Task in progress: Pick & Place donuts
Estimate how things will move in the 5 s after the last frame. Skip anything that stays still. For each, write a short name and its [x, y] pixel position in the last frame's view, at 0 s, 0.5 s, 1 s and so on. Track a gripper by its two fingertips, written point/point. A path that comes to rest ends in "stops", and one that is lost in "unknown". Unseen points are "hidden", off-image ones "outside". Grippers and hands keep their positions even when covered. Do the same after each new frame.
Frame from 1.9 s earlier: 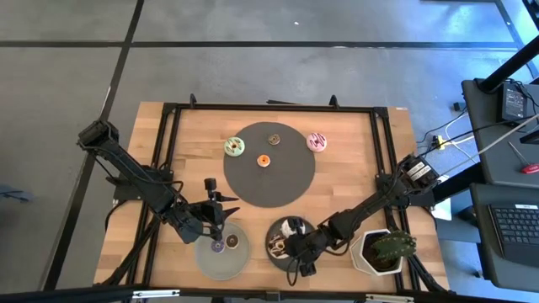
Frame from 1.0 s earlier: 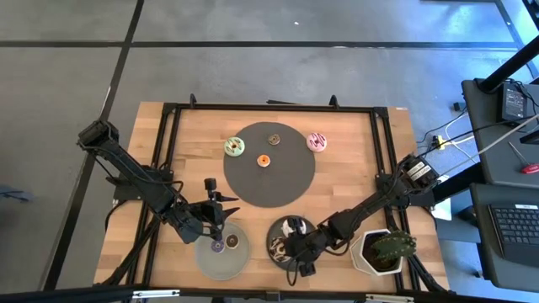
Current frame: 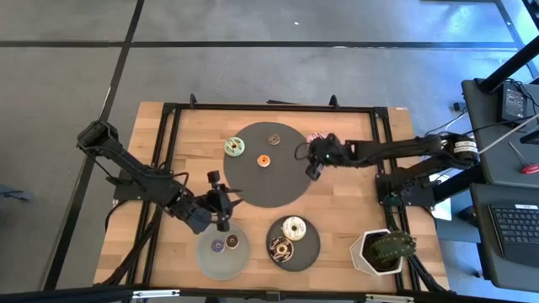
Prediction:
large pink donut: [317, 142] hidden hidden [286, 159] [262, 190] [260, 194] stops
robot's left gripper: [242, 191]/[244, 198] [245, 191]/[246, 198] [245, 191]/[246, 198] [245, 191]/[246, 198] [245, 191]/[246, 198] [245, 189]/[247, 198] [254, 181]/[257, 192] [256, 177]/[260, 188] [259, 172]/[262, 182] [259, 168]/[261, 178] [258, 173]/[260, 182]
robot's right gripper: [306, 158]/[309, 154] [312, 150]/[315, 146] [313, 148]/[313, 148] [283, 166]/[283, 166] [266, 194]/[266, 194] [265, 204]/[264, 199] [282, 199]/[283, 190] [294, 192]/[295, 183] [292, 192]/[293, 182] [292, 192]/[293, 183] [286, 190]/[287, 180]

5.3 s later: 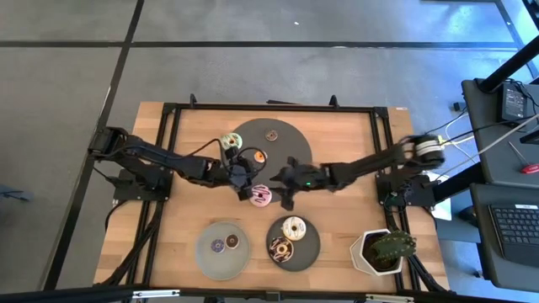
large pink donut: [261, 195] [261, 195] [262, 195] [264, 196] [289, 232] [303, 252] stops
robot's left gripper: [254, 166]/[257, 175] [252, 171]/[254, 180] [251, 171]/[253, 179] [251, 171]/[253, 179] [251, 172]/[253, 180] [255, 172]/[257, 180] [255, 173]/[258, 181] [255, 173]/[257, 181] [257, 173]/[259, 180] [265, 172]/[267, 179] [261, 155]/[263, 162]
robot's right gripper: [269, 190]/[270, 181] [264, 195]/[266, 187] [267, 194]/[268, 189] [267, 190]/[267, 190] [294, 232]/[294, 232] [307, 250]/[307, 249] [309, 247]/[309, 246] [309, 248]/[309, 246] [309, 251]/[309, 243] [315, 232]/[313, 222] [309, 212]/[307, 202]

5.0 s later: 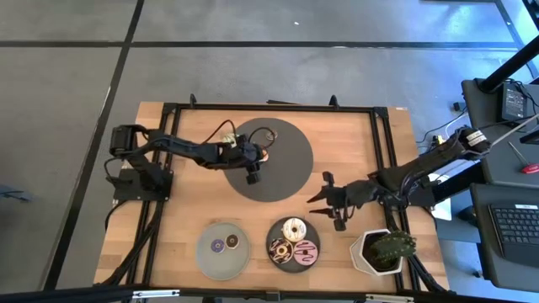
small orange donut: [262, 156] [262, 155] [262, 155] [259, 166] [244, 209] [228, 252] [228, 259] stops
robot's left gripper: [261, 156]/[263, 162] [263, 155]/[264, 162] [263, 156]/[263, 160] [261, 157]/[261, 157] [243, 215]/[243, 215] [228, 262]/[228, 262] [228, 261]/[228, 261] [227, 259]/[226, 260] [226, 260]/[225, 262] stops
robot's right gripper: [309, 212]/[308, 203] [307, 206]/[306, 197] [308, 206]/[306, 197] [308, 206]/[306, 197] [308, 206]/[307, 198] [309, 199]/[310, 191] stops

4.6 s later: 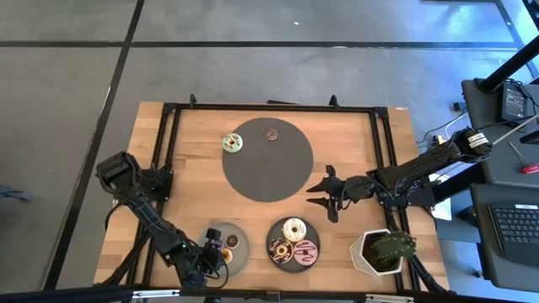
large green donut: [232, 142] [232, 142] [232, 142] hidden hidden hidden hidden hidden [243, 144] [273, 203] [292, 238]
robot's left gripper: [227, 258]/[225, 264] [229, 246]/[228, 254] [235, 172]/[238, 178] [236, 142]/[240, 145] [235, 146]/[240, 149] [234, 141]/[238, 143] [233, 141]/[239, 144] [236, 143]/[236, 143] [245, 147]/[246, 147] [272, 209]/[272, 209] [292, 246]/[292, 246]

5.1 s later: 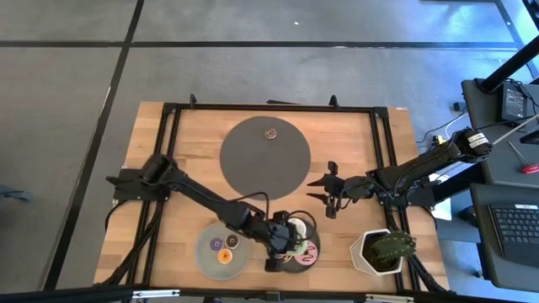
robot's left gripper: [294, 248]/[294, 248] [293, 247]/[293, 247] [294, 247]/[294, 247] [295, 247]/[295, 248] [294, 249]/[294, 250] [293, 242]/[292, 250] [274, 211]/[273, 221] [253, 177]/[254, 186] [240, 155]/[244, 162] stops
robot's right gripper: [307, 194]/[308, 186] [307, 194]/[308, 186] [307, 194]/[308, 186] [307, 194]/[308, 186] [308, 194]/[309, 186] [308, 194]/[309, 186] [308, 194]/[309, 186] [302, 179]/[304, 172] [274, 147]/[276, 140] [268, 141]/[271, 135] [270, 141]/[273, 135]

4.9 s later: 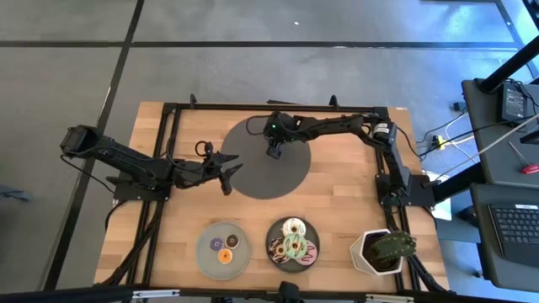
robot's left gripper: [239, 157]/[243, 164] [239, 157]/[243, 164] [239, 157]/[243, 164] [240, 158]/[243, 166] [240, 158]/[243, 166] [242, 163]/[245, 170] [242, 163]/[245, 170] [242, 163]/[245, 171] [242, 164]/[245, 171] [256, 175]/[258, 182] [268, 186]/[269, 193]
robot's right gripper: [270, 142]/[273, 135] [272, 137]/[272, 136] [275, 140]/[275, 140] [271, 149]/[271, 149] [264, 190]/[264, 190] [268, 193]/[268, 193] [267, 193]/[267, 193] [267, 196]/[267, 192] [284, 197]/[285, 190] [305, 184]/[306, 178] [306, 186]/[307, 179]

